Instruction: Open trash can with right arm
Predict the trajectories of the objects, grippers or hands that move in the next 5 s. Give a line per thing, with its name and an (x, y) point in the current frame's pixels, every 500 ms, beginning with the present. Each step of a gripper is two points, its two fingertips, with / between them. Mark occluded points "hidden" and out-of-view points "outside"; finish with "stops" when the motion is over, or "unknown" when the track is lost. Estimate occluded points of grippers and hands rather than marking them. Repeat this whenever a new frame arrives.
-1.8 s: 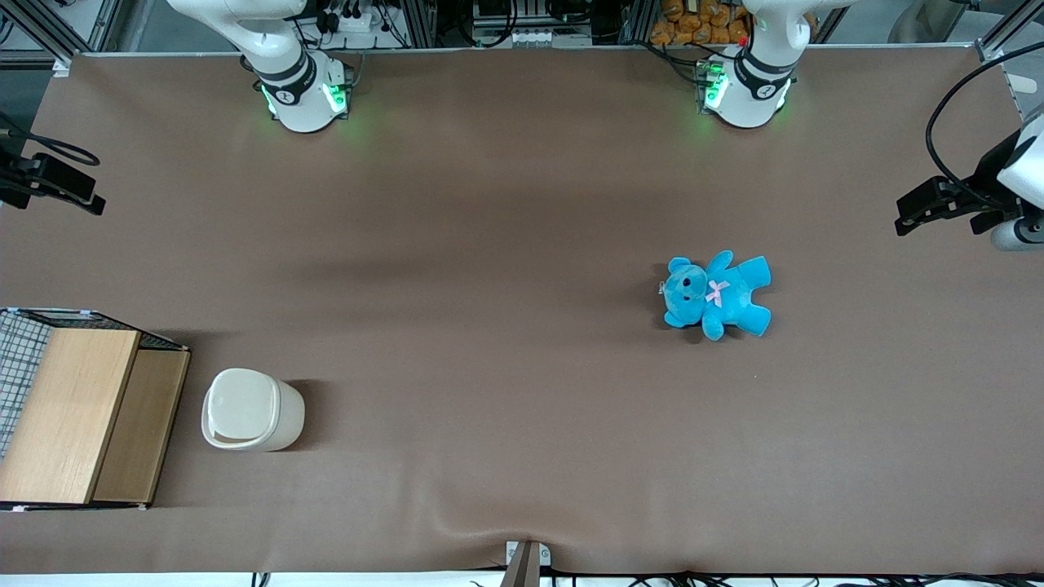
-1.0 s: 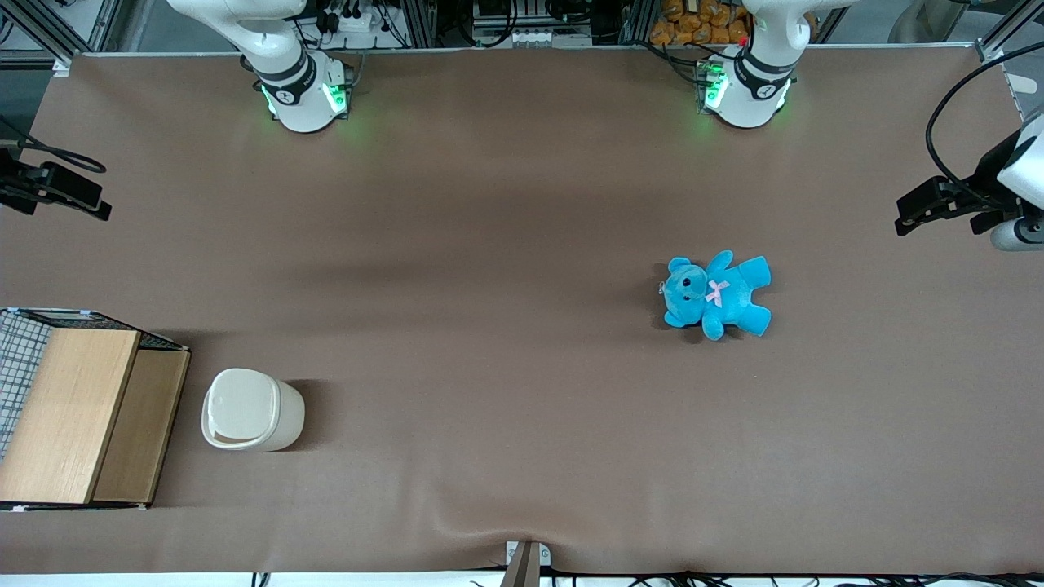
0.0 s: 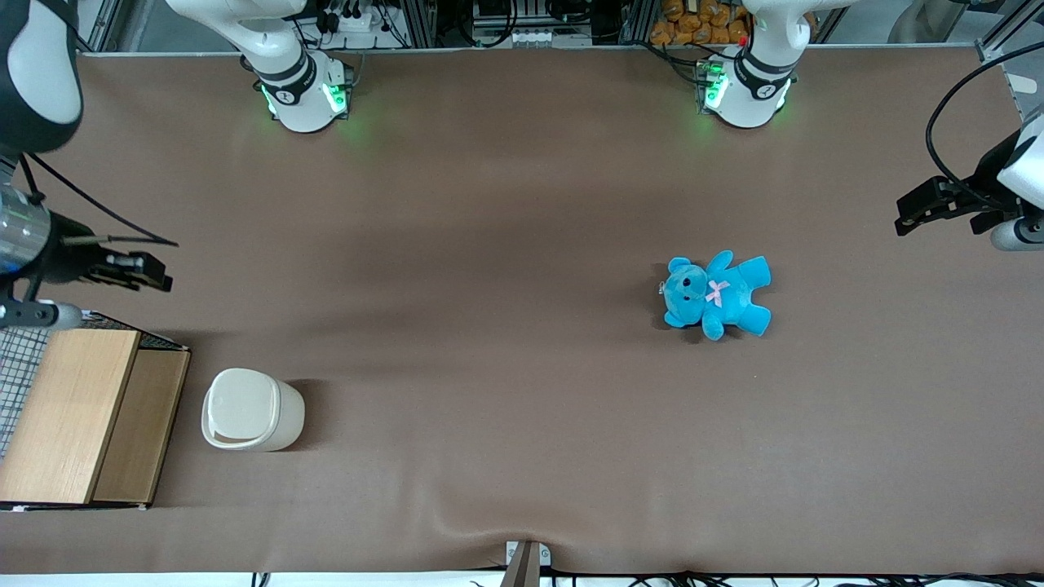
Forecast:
gripper: (141, 286)/(172, 286) (176, 324)/(176, 324) (201, 351)/(202, 351) (213, 382)/(214, 382) (222, 393)/(223, 393) (222, 402)/(223, 402) (222, 405)/(223, 405) (213, 410)/(213, 410) (215, 411)/(215, 411) stops

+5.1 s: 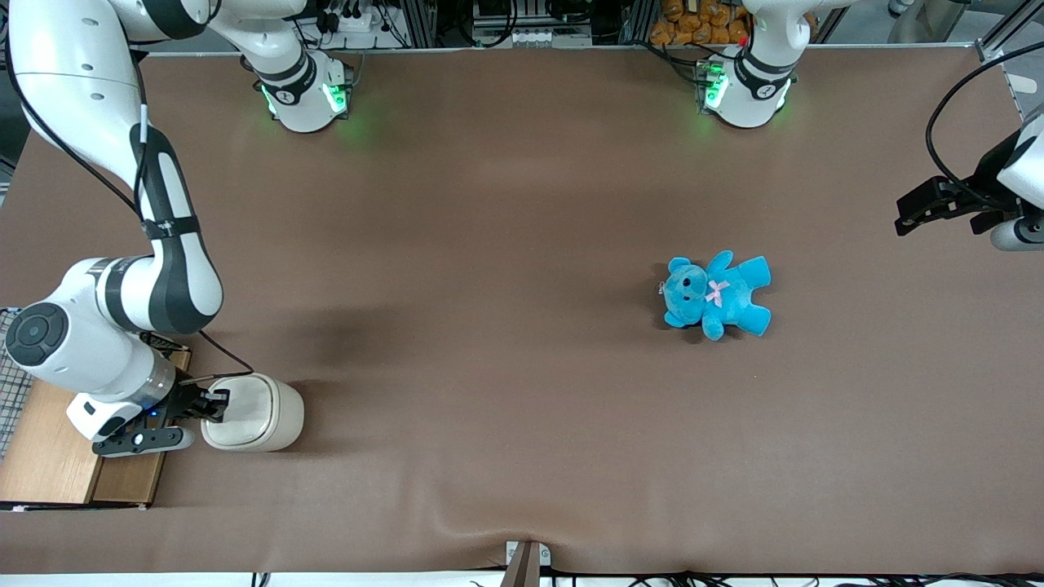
gripper: (220, 418)/(221, 418) (222, 417)/(222, 416) (207, 405)/(216, 403) (155, 372)/(203, 365) (77, 312)/(138, 306) (46, 243)/(108, 238) (38, 229)/(101, 224) (33, 229)/(98, 224) (21, 229)/(89, 224) stops

